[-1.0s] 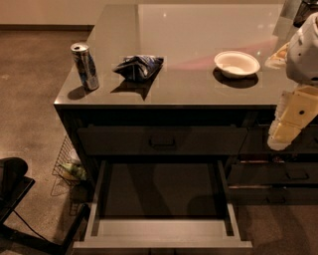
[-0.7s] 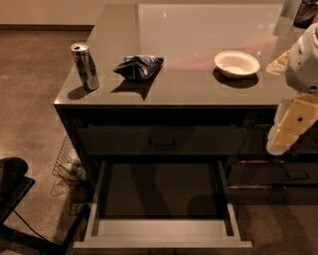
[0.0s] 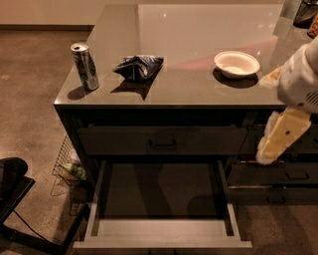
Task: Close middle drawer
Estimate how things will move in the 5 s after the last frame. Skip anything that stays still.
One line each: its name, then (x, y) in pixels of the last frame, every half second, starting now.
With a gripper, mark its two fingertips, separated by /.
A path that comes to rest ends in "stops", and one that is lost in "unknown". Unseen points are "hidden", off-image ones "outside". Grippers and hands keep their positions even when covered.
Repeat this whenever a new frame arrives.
dark gray drawer with metal handle: (162, 207) (162, 207) (162, 207) (162, 207) (162, 207) (162, 207) (162, 207) (162, 207) (162, 200) (162, 194) (162, 185)
robot gripper: (260, 83)/(262, 161) (240, 147)/(236, 181) (238, 199)/(235, 212) (235, 244)/(236, 246) (230, 253)/(232, 253) (228, 253)/(230, 253) outside (195, 253)/(197, 253) (187, 253)/(188, 253) (185, 248)/(186, 250) (181, 233)/(182, 235)

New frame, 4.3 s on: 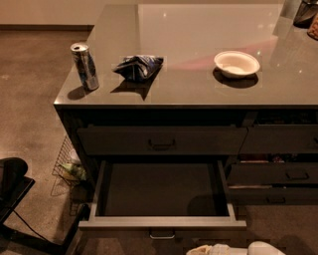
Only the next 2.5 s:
dark gray drawer with metal handle: (162, 197) (162, 188) (162, 178) (162, 172) stops
robot gripper: (187, 253)/(187, 253) (183, 238)/(183, 240) (178, 223)/(179, 225) (177, 210)/(178, 212) (182, 200)/(183, 202) (186, 193)/(186, 196)

